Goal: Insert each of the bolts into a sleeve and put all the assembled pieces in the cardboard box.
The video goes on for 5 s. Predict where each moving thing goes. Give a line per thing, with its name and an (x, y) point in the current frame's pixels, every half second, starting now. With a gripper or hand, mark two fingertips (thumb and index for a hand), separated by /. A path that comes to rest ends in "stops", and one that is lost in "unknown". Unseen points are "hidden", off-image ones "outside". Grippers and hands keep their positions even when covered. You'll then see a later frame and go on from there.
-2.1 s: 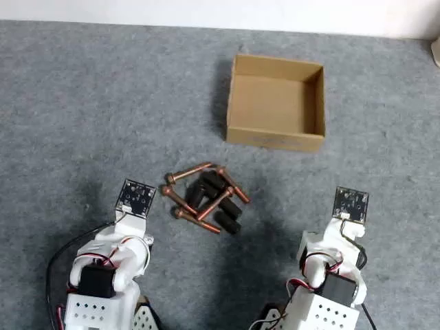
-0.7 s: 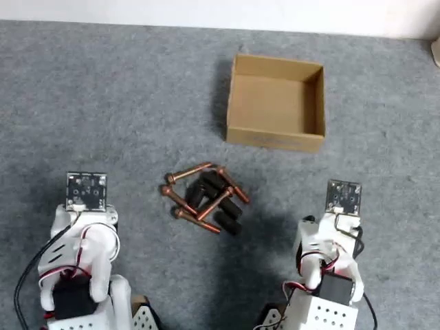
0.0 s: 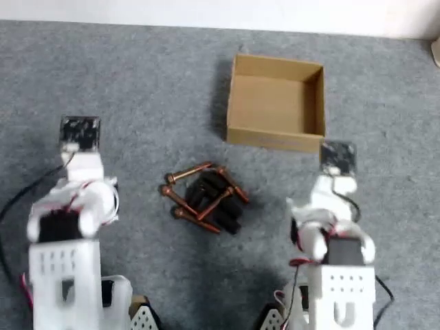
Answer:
left gripper: (91, 188)/(99, 188) (98, 190)/(106, 190) (103, 192)/(111, 192) (104, 192)/(112, 192) (99, 190)/(107, 190) (93, 187)/(101, 186) (87, 184)/(94, 183) (87, 183)/(94, 181) stops
right gripper: (317, 205)/(310, 205) (304, 205)/(296, 205) (293, 205)/(285, 206) (293, 205)/(285, 206) (279, 204)/(271, 206) (261, 203)/(253, 206) (243, 202)/(236, 206) (240, 212)/(232, 218) (238, 222)/(228, 230) (235, 225)/(220, 238) (233, 221)/(218, 235)

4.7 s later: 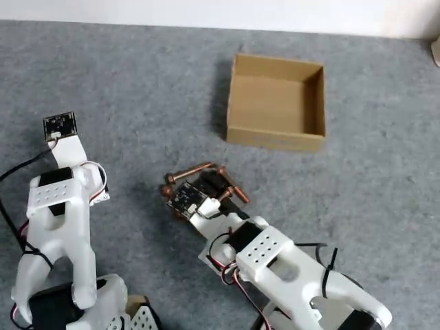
left gripper: (87, 180)/(94, 179) (87, 180)/(94, 179) (87, 180)/(94, 179) (87, 180)/(94, 179) (98, 180)/(105, 179) (133, 181)/(140, 182) (167, 187)/(175, 185) (171, 188)/(179, 184) (161, 190)/(169, 185) (158, 196)/(175, 183) (159, 204)/(178, 189)
right gripper: (234, 224)/(217, 239) (232, 219)/(218, 232) (233, 217)/(221, 229) (236, 215)/(226, 225) (251, 210)/(239, 216) (259, 203)/(247, 209) stops

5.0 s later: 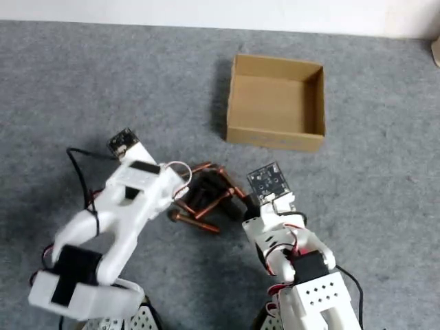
black sleeve: (250, 204) (250, 203) (250, 203) (236, 189) (226, 179) (228, 183) (234, 181) (232, 182) (231, 169) (262, 157) (283, 155)
copper bolt: (179, 200) (176, 208) (169, 217) (179, 165) (187, 126) (191, 134) (203, 135) (217, 151) (215, 154) (215, 161) (196, 148)
copper bolt: (195, 222) (181, 245) (170, 263) stops
left gripper: (159, 204)/(178, 189) (161, 204)/(175, 195) (160, 205)/(170, 201) (170, 154)/(181, 152) (178, 116)/(190, 115) (180, 125)/(192, 120) (192, 126)/(204, 120) (207, 140)/(219, 135) (204, 144)/(217, 138) (206, 151)/(218, 145) (185, 140)/(196, 135)
right gripper: (258, 202)/(245, 208) (258, 202)/(245, 208) (258, 201)/(245, 208) (244, 188)/(232, 194) (233, 178)/(221, 185) (236, 183)/(223, 189) (241, 182)/(229, 187) (239, 183)/(227, 188) (236, 174)/(225, 181) (231, 167)/(225, 173) (240, 174)/(235, 178)

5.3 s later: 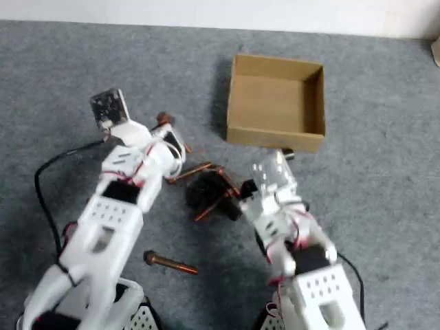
black sleeve: (283, 155) hidden hidden hidden hidden (280, 155) hidden (278, 161) (256, 157) (243, 183) (237, 185)
copper bolt: (175, 133) (162, 128) (162, 128) (162, 128) (162, 128) (162, 128) (162, 128) (162, 128) (171, 131) (173, 135) (186, 139)
left gripper: (162, 127)/(172, 123) (148, 122)/(158, 116) (148, 122)/(158, 116) (148, 122)/(158, 116) (148, 122)/(158, 116) (148, 122)/(158, 116) (148, 122)/(158, 116) (148, 122)/(158, 116) (159, 124)/(169, 118) (158, 130)/(170, 121) (172, 133)/(184, 124)
right gripper: (251, 181)/(245, 185) (290, 148)/(279, 160) (288, 148)/(280, 168) (284, 147)/(277, 167) (284, 146)/(280, 165) (283, 145)/(281, 163) (281, 148)/(280, 162) (280, 153)/(280, 167) (262, 149)/(259, 163) (249, 178)/(240, 188) (244, 181)/(232, 190)

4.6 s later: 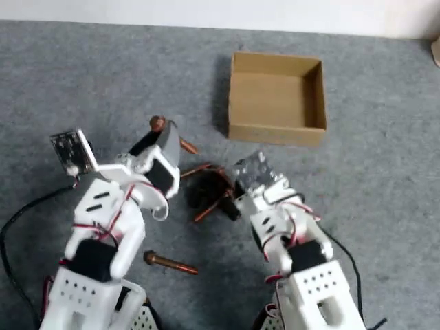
black sleeve: (240, 188) (237, 184) (233, 181) stops
copper bolt: (174, 135) (189, 139) (204, 143) (218, 153) (228, 164) (224, 156) (211, 148) (215, 149) (220, 150) (218, 148) (217, 148)
left gripper: (158, 131)/(170, 122) (175, 134)/(188, 125) (192, 136)/(205, 129) (207, 144)/(220, 138) (218, 153)/(232, 148) (214, 146)/(227, 139) (200, 138)/(214, 131) (205, 137)/(218, 132) (210, 138)/(224, 132) (207, 137)/(221, 131) (205, 138)/(218, 131)
right gripper: (247, 184)/(236, 193) (243, 181)/(231, 189) (239, 177)/(227, 184) stops

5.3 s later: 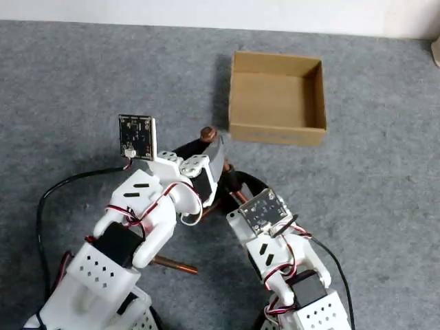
black sleeve: (232, 179) (231, 178) (233, 179) hidden hidden hidden (277, 127) hidden hidden (280, 115) (280, 115)
copper bolt: (218, 151) (225, 166) (228, 170) (238, 177) (252, 157) (265, 136) (276, 120) hidden hidden hidden (284, 120)
left gripper: (207, 142)/(220, 135) (214, 157)/(228, 151) (218, 161)/(232, 155) (226, 162)/(265, 166) (203, 152)/(232, 153) (180, 143)/(199, 141) (161, 134)/(172, 131) (160, 133)/(170, 130) stops
right gripper: (238, 175)/(225, 181) (236, 171)/(224, 179) (239, 171)/(226, 179) (244, 171)/(232, 179) (258, 156)/(246, 162) (273, 141)/(260, 146) (284, 127)/(271, 131) (286, 119)/(273, 124) (289, 112)/(276, 117) (291, 107)/(275, 114) (304, 88)/(285, 94)
human hand: outside outside outside outside outside outside outside outside (388, 329)/(360, 326) (412, 329)/(394, 326) outside

